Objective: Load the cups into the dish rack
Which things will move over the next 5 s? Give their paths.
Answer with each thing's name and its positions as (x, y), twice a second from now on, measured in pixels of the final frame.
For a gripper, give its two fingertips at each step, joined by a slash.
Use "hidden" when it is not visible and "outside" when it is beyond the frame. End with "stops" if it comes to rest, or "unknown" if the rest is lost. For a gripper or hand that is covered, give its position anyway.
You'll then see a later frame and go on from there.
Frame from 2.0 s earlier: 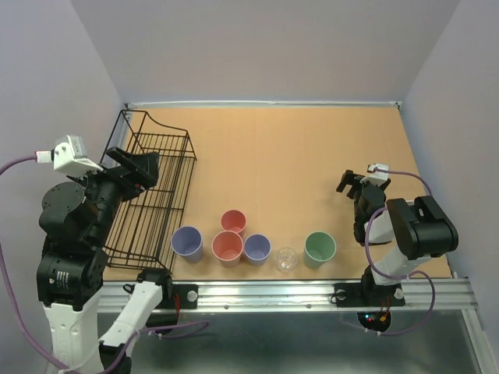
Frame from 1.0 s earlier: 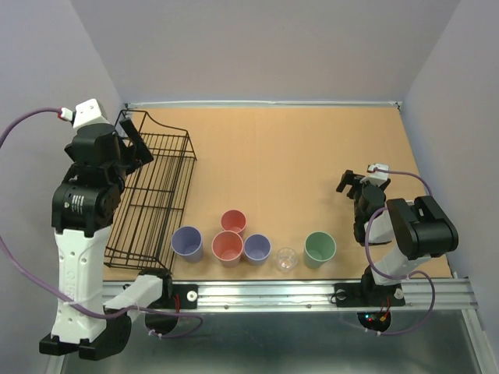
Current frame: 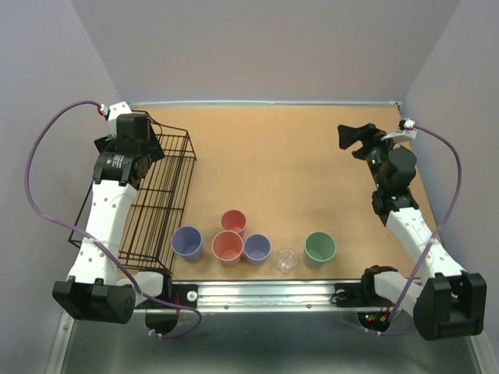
black wire dish rack: (138, 194) (138, 194) (154, 191) (167, 187) (182, 180) (199, 173) (209, 168) stops
large purple cup: (187, 244) (187, 244) (202, 235) (242, 192) (266, 158) (284, 129) (317, 116) (352, 120) (375, 126) (385, 128) (386, 128)
narrow pink cup: (233, 224) (233, 224) (233, 224) (299, 183) (345, 162) (381, 147) (395, 132) (411, 129) stops
left gripper: (163, 157)/(129, 148) (151, 146)/(125, 142) (154, 149)/(139, 146) (157, 145)/(146, 143) (179, 140)/(168, 138) (205, 136)/(196, 134) (225, 123)/(201, 122) (214, 115)/(189, 115) (217, 137)/(193, 136) (221, 145)/(199, 144) (226, 145)/(203, 143)
right gripper: (342, 146)/(354, 155) (318, 163)/(331, 177) (317, 168)/(332, 183) (318, 170)/(333, 184) (310, 161)/(325, 174) (299, 150)/(316, 161) (306, 149)/(324, 161) (325, 107)/(342, 113) (350, 114)/(369, 120) (366, 118)/(385, 124) (368, 121)/(387, 128)

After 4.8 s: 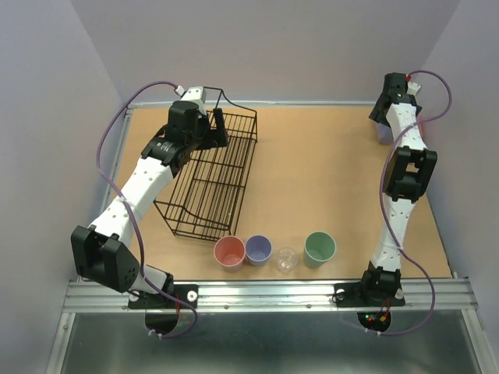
large purple cup: (386, 128) hidden hidden (383, 122) hidden (380, 111) (379, 102) (380, 100) (384, 97) (393, 95) (401, 94)
left gripper: (225, 145)/(203, 143) (226, 144)/(203, 143) (226, 145)/(203, 143) (224, 154)/(203, 153) (222, 163)/(206, 157) (223, 163)/(207, 157) (221, 167)/(215, 154) (221, 167)/(216, 155) (225, 161)/(217, 151) (237, 152)/(223, 147) (244, 153)/(227, 151)
right gripper: (370, 118)/(389, 125) (365, 125)/(385, 132) (358, 122)/(378, 131) (361, 92)/(377, 103) (362, 95)/(379, 106) (365, 107)/(380, 115) (370, 103)/(377, 115) (370, 96)/(373, 110) (372, 90)/(371, 105) (380, 79)/(372, 97) (387, 81)/(394, 99)

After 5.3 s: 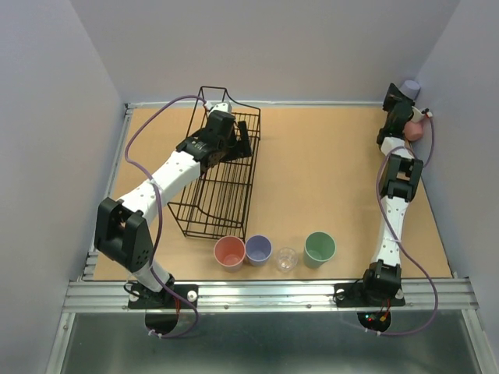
black wire dish rack: (217, 166) (217, 166) (217, 166) (218, 166) (221, 165) (221, 165) (224, 165) (229, 164) stops
large purple cup: (406, 93) (407, 93) (408, 93) (408, 93) (408, 93) (406, 92) (401, 95) (368, 96) (331, 96) (338, 95) (332, 96)
narrow pink cup: (412, 127) (412, 124) (411, 123) (410, 123) (409, 123) (410, 122) (410, 121) (398, 111) (392, 101) stops
left gripper: (249, 156)/(229, 154) (247, 157)/(227, 155) (245, 158)/(224, 156) (245, 157)/(225, 155) (248, 154)/(228, 153) (250, 153)/(230, 152) (257, 146)/(237, 145) (265, 142)/(245, 142) (260, 150)/(240, 149) (255, 157)/(235, 156) (247, 162)/(227, 160)
right gripper: (391, 84)/(412, 103) (377, 89)/(396, 103) (367, 93)/(388, 104) (370, 97)/(404, 106) (378, 95)/(407, 112) (388, 95)/(412, 116) (388, 94)/(402, 105) (357, 93)/(371, 100) (321, 96)/(336, 101) (329, 94)/(345, 100) (322, 96)/(338, 101)

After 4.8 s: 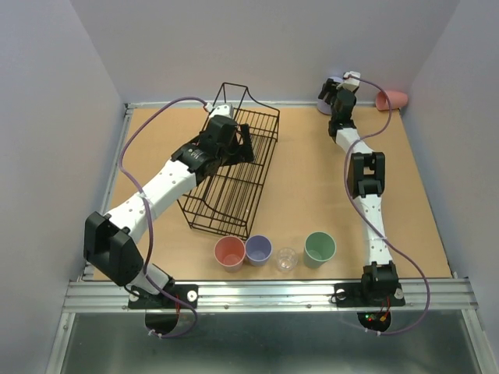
large purple cup: (330, 95) (334, 98) (324, 93) (322, 111) (316, 126) (322, 129) (321, 130) (318, 129) (313, 122) (307, 113) (283, 101)
left gripper: (251, 161)/(231, 159) (241, 164)/(221, 161) (232, 162)/(221, 151) (233, 166)/(243, 146) (260, 154)/(278, 135) (295, 151)/(312, 134) (307, 150)/(324, 134) (309, 147)/(325, 129) (306, 139)/(322, 123) (297, 147)/(312, 128) (238, 180)/(252, 157)
right gripper: (320, 96)/(336, 101) (324, 97)/(341, 101) (317, 86)/(331, 96) (331, 92)/(337, 118) (332, 106)/(328, 138) (340, 109)/(332, 143) (336, 111)/(329, 145) (331, 111)/(324, 145) (328, 104)/(322, 137) (312, 97)/(319, 128) (285, 83)/(303, 104)

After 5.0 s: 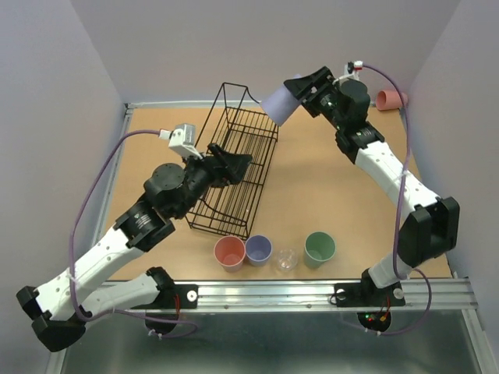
large purple cup: (283, 101) (253, 116) (260, 116) (261, 112) stops
left gripper: (238, 180)/(252, 157) (211, 194)/(223, 170) (203, 199)/(214, 175) (201, 201)/(210, 175) (202, 200)/(212, 176) (212, 197)/(221, 175) (222, 202)/(232, 180) (221, 212)/(233, 189) (215, 220)/(229, 198) (211, 225)/(225, 204) (207, 225)/(221, 204)
right gripper: (285, 83)/(303, 104) (247, 103)/(265, 114) (251, 109)/(269, 115) (251, 108)/(270, 113) (251, 108)/(273, 111) (275, 93)/(311, 98) (331, 96)/(370, 102) (363, 106)/(396, 113) (367, 109)/(397, 118) (375, 106)/(397, 116) (381, 105)/(395, 112)

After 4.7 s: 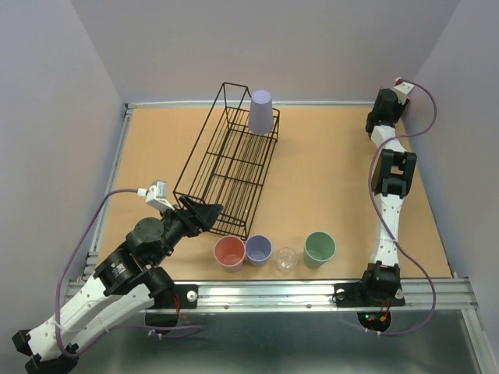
narrow pink cup: hidden hidden hidden (372, 81) (357, 92) (341, 108) (331, 108) (327, 102) (327, 98) (322, 101) (299, 107)
left gripper: (209, 226)/(223, 206) (207, 224)/(220, 202) (201, 216)/(214, 192) (211, 190)/(227, 163) (251, 147)/(268, 128) (286, 111)/(299, 104) (308, 106)/(315, 100) (318, 99)/(320, 93) (321, 85)/(317, 81) (317, 83)/(313, 79) (298, 88)/(292, 86)
right gripper: (378, 105)/(396, 114) (383, 105)/(394, 111) (380, 102)/(386, 102) (370, 99)/(375, 96) (363, 113)/(368, 110) (351, 127)/(356, 123) (340, 125)/(345, 122) (335, 122)/(340, 118) (334, 119)/(339, 115) (333, 123)/(338, 118) (330, 128)/(334, 125)

